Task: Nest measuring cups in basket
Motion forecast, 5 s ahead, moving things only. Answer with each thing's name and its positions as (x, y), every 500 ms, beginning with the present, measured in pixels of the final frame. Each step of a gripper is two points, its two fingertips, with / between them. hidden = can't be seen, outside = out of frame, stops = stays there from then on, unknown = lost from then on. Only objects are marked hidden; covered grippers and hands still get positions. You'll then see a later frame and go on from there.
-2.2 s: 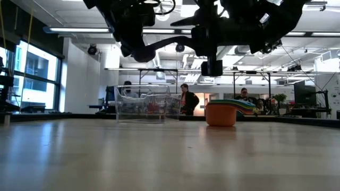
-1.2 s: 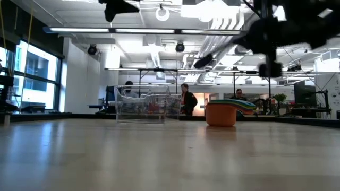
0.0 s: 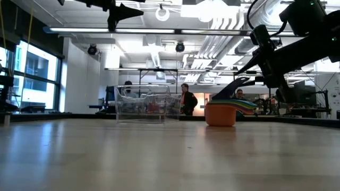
purple measuring cup: (227, 92) (227, 92) (227, 92) (228, 95) (228, 98) (228, 99) (228, 99) (228, 99) (228, 98) (228, 93) (227, 85)
robot's right gripper: (234, 76)/(238, 85) (242, 77)/(250, 91) (246, 52)/(248, 61) (240, 80)/(240, 80) (241, 83)/(241, 83) (239, 72)/(239, 72) (258, 87)/(269, 103) (244, 83)/(254, 103) (235, 84)/(243, 102) (233, 90)/(234, 93) (231, 80)/(231, 80)

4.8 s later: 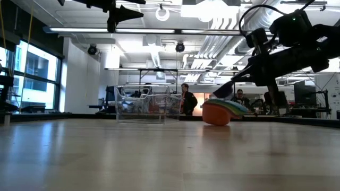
purple measuring cup: (227, 88) (227, 81) (219, 89) (219, 92) (221, 97) (221, 97) (221, 98) (221, 102) stops
robot's left gripper: (144, 15)/(146, 4) (144, 15)/(146, 4) (144, 15)/(146, 4) (144, 15)/(146, 4) (144, 15)/(146, 4) (144, 15)/(146, 4) (144, 15)/(146, 4) (144, 15)/(146, 4) (144, 15)/(146, 4) (144, 18)/(146, 7) (150, 28)/(153, 17)
robot's right gripper: (231, 81)/(232, 81) (227, 75)/(228, 75) (222, 86)/(222, 86) (222, 88)/(222, 89) (223, 78)/(226, 91) (227, 75)/(231, 90) (229, 83)/(236, 97) (228, 80)/(235, 91) (238, 89)/(240, 92) (241, 108)/(241, 108) (237, 109)/(237, 109)

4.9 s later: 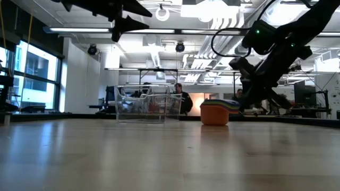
purple measuring cup: (219, 104) (218, 104) (218, 104) (218, 104) (218, 104) (218, 104) (218, 103) (218, 103) (217, 103) (218, 103) (234, 101)
stack of nested measuring cups, orange outermost: (216, 113) (216, 113) (216, 113) (216, 113) (216, 113) (216, 113) (215, 113) (215, 113) (214, 113) (215, 112) (237, 112)
teal measuring cup: (219, 106) (218, 106) (218, 106) (218, 106) (218, 106) (218, 106) (217, 106) (217, 106) (217, 106) (217, 105) (235, 104)
robot's left gripper: (150, 27)/(152, 16) (150, 26)/(152, 14) (132, 7)/outside (134, 14)/(136, 3) stops
robot's right gripper: (238, 110)/(238, 110) (239, 110)/(239, 110) (256, 99)/(256, 99) (246, 84)/(251, 92) (243, 79)/(254, 98) (227, 95)/(236, 114) (222, 96)/(230, 115) (222, 103)/(232, 121) (224, 104)/(233, 121) (226, 106)/(231, 117) (226, 107)/(228, 112)

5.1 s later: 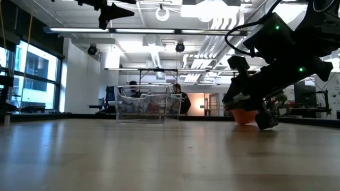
purple measuring cup: (238, 101) (238, 101) (233, 99) (222, 92) (210, 82) (208, 86) (208, 86) (208, 86) (217, 77) (230, 71) (245, 90)
stack of nested measuring cups, orange outermost: (242, 112) (242, 112) (237, 112) (231, 110) (224, 107) (215, 111) stops
teal measuring cup: (240, 104) (240, 104) (235, 103) hidden hidden (234, 117) stops
robot's left gripper: (135, 14)/(137, 4) (135, 14)/(137, 4) (135, 14)/(137, 4) (135, 14)/(137, 4) outside (137, 1)/outside (137, 4)/outside stops
robot's right gripper: (226, 107)/(228, 112) (223, 106)/(226, 111) (217, 104)/(219, 109) (211, 101)/(213, 106) (197, 81)/(197, 81) (195, 79)/(195, 79) (195, 79)/(195, 79) (195, 79)/(195, 79) (193, 64)/(193, 64) (230, 73)/(230, 73) (256, 105)/(256, 105)

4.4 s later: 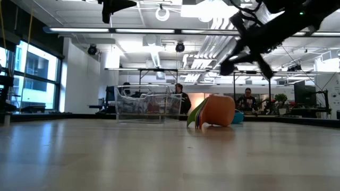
purple measuring cup: (227, 67) (242, 86) (257, 105) (259, 110) (226, 117) (204, 124) (207, 127) stops
robot's left gripper: (137, 4)/outside (137, 4)/outside (137, 4)/outside (137, 4)/outside (137, 4)/outside (137, 6)/outside (137, 6)/outside (155, 20)/(155, 19) (179, 73)/(179, 73) (196, 89)/(196, 89) (198, 102)/(198, 102)
robot's right gripper: (219, 64)/(219, 64) (253, 101)/(253, 101) (255, 105)/(260, 111) (245, 83)/(253, 97) (234, 39)/(239, 55) (230, 51)/(237, 64) (205, 71)/(210, 78) (236, 85)/(236, 85) (251, 95)/(251, 95) (250, 98)/(250, 98) (248, 111)/(248, 111)

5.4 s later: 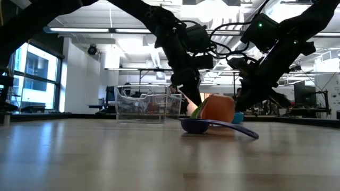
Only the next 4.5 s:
stack of nested measuring cups, orange outermost: (215, 111) (222, 111) (229, 111) (236, 111) (241, 113) stops
robot's left gripper: (201, 106)/(201, 106) (217, 98)/(217, 98) (230, 90)/(230, 90) (234, 86)/(234, 86) (230, 71)/(230, 71) (195, 38)/(195, 38) (173, 13)/(173, 13) (170, 11)/(170, 11) stops
robot's right gripper: (236, 110)/(236, 110) (239, 113)/(239, 113) (249, 125)/(249, 125) (256, 119)/(256, 119) (264, 103)/(264, 103) (251, 72)/(251, 72) (232, 51)/(236, 60) (226, 101)/(241, 111) (217, 112)/(230, 123) (224, 119)/(226, 121)

